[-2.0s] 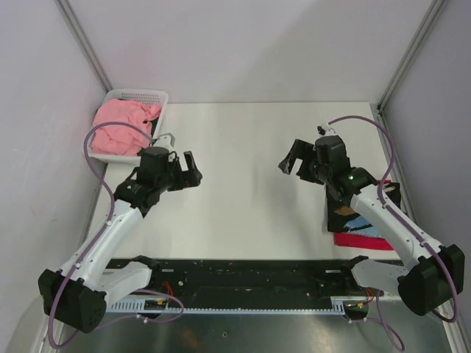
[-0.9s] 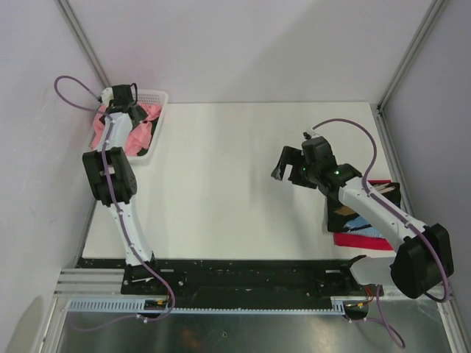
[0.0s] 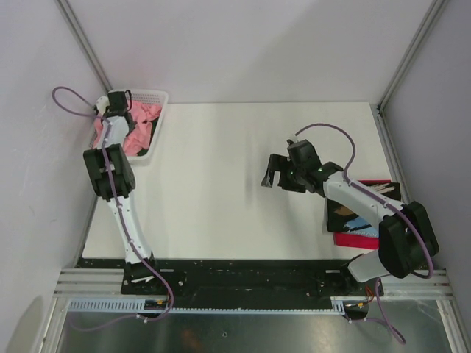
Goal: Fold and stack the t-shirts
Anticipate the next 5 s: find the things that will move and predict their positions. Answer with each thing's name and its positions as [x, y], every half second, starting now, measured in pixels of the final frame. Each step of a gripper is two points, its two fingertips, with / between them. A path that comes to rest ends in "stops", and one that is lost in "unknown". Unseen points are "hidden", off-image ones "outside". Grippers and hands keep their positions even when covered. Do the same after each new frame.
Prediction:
pink t-shirt: [124, 128] [135, 121] [189, 141] [236, 170] [239, 184] [241, 190] [241, 190] [242, 189] [245, 188] [249, 185] [254, 169]
robot's left gripper: [127, 132]/[127, 132] [142, 99]/[142, 99] [203, 95]/[203, 95] [228, 118]/[228, 118] [210, 162]/[231, 159] [195, 210]/[210, 206] [198, 219]/[211, 215] [199, 220]/[212, 216] [208, 223]/[220, 220] [219, 227]/[228, 226] [189, 155]/[189, 155]
robot's right gripper: [263, 184]/[285, 188] [263, 184]/[284, 187] [270, 172]/[292, 177] [280, 170]/[303, 176] [275, 185]/[299, 189] [248, 183]/[268, 184] [219, 175]/[236, 175] [230, 172]/[236, 171] [271, 154]/[271, 154] [278, 160]/[278, 160] [304, 128]/[304, 128]

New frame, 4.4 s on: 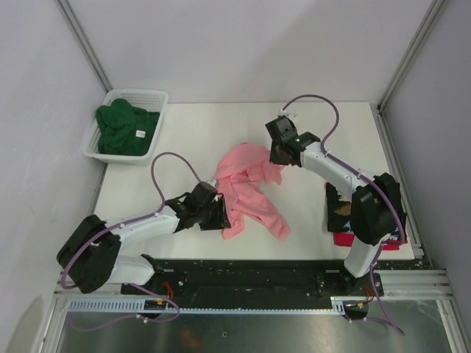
pink t-shirt: [248, 188] [253, 171] [259, 155] [254, 126] [243, 87] [240, 135] [241, 174] [242, 181] stops
robot's left gripper: [220, 227]/[230, 226] [200, 172]/[200, 172] [156, 127]/[156, 127] [157, 66]/[157, 66] [127, 42]/[127, 42] [110, 107]/[110, 107] [152, 109]/[152, 109] [171, 125]/[188, 116] [158, 180]/[165, 174] [148, 207]/[153, 202] [146, 213]/[155, 204]
robot's right gripper: [278, 160]/[278, 160] [296, 137]/[296, 137] [334, 105]/[334, 105] [325, 70]/[325, 70] [345, 49]/[345, 49] [360, 94]/[360, 94] [321, 103]/[321, 103] [293, 108]/[304, 116] [295, 167]/[309, 174] [314, 199]/[322, 206] [330, 203]/[339, 210]

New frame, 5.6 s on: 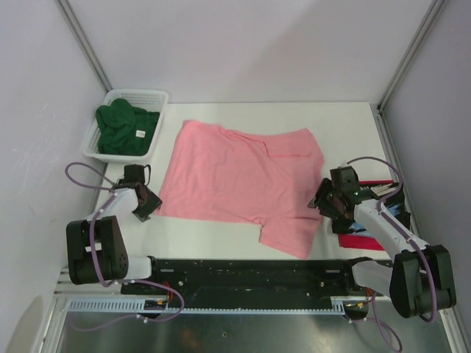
pink t-shirt: [243, 181] [243, 181] [242, 182] [238, 171] [234, 156] [238, 158] [238, 149] [247, 90] [245, 137] [232, 159] [232, 159]
robot's left gripper: [149, 217]/[157, 208] [154, 209]/[154, 209] [148, 207]/[148, 207] [148, 206]/[148, 206] [131, 155]/[131, 155] [94, 97]/[94, 97] [124, 67]/[124, 67] [118, 46]/[118, 46] [148, 152]/[148, 152] [150, 175]/[150, 175] [147, 178]/[147, 178]
robot's right gripper: [310, 205]/[320, 212] [309, 210]/[321, 217] [309, 219]/[324, 228] [313, 221]/[314, 222] [323, 152]/[323, 152] [364, 115]/[364, 115] [341, 81]/[341, 81] [352, 60]/[352, 60] [320, 156]/[320, 156] [306, 188]/[317, 194] [296, 202]/[306, 205]

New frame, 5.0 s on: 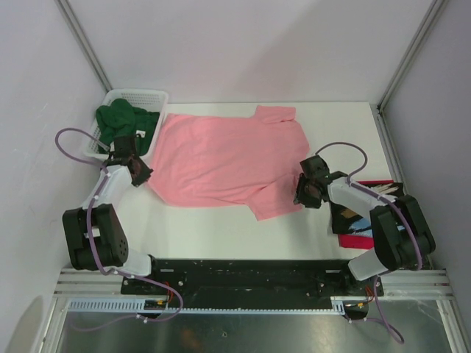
pink t-shirt: [232, 159] [232, 160] [237, 170] [239, 176] [239, 171] [240, 167] [240, 164] stops
robot's left gripper: [146, 179]/[146, 179] [144, 182]/[144, 182] [141, 196]/[141, 196] [144, 206]/[144, 206] [159, 179]/[159, 179] [155, 177]/[155, 177] [153, 171]/[153, 171] stops
robot's right gripper: [296, 203]/[305, 205] [301, 209]/[301, 209] [314, 236]/[314, 236] [312, 232]/[312, 232] [303, 184]/[303, 184] [307, 176]/[307, 176] [313, 174]/[313, 174] [318, 180]/[318, 180] [312, 172]/[312, 172] [306, 162]/[306, 162] [300, 153]/[300, 153]

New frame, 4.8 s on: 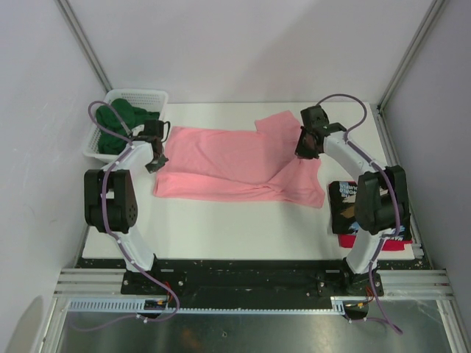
robot's left gripper: [155, 170]/[155, 170] [155, 169]/[155, 169] [154, 162]/[154, 162] [153, 159]/[153, 159] [156, 159]/[156, 159] [157, 159]/[157, 159] [139, 175]/[139, 175] [137, 195]/[137, 195] [142, 174]/[142, 174] [151, 169]/[151, 169] [153, 168]/[153, 168]
robot's right gripper: [301, 157]/[301, 157] [294, 151]/[294, 151] [310, 168]/[310, 168] [313, 164]/[313, 164] [311, 161]/[311, 161] [307, 155]/[307, 155] [316, 163]/[316, 163] [321, 193]/[321, 193] [316, 174]/[316, 174] stops

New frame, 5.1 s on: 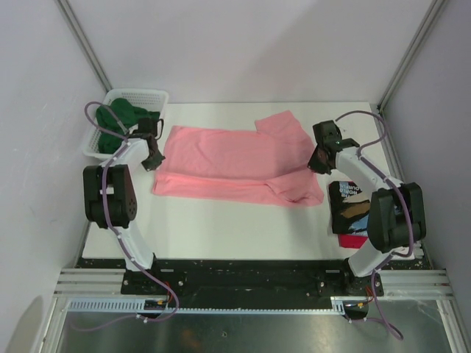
robot's left gripper: [154, 168]/[154, 168] [148, 169]/[162, 161] [168, 176]/[184, 169] [181, 185]/[196, 179] [182, 188]/[197, 182] stops
robot's right gripper: [315, 170]/[315, 170] [310, 163]/[310, 163] [298, 156]/[305, 159] [283, 167]/[291, 169] [278, 185]/[288, 188] [278, 183]/[283, 184] [271, 169]/[274, 169] [260, 164]/[274, 166] [300, 164]/[306, 166] [303, 186]/[309, 188] [301, 191]/[305, 192]

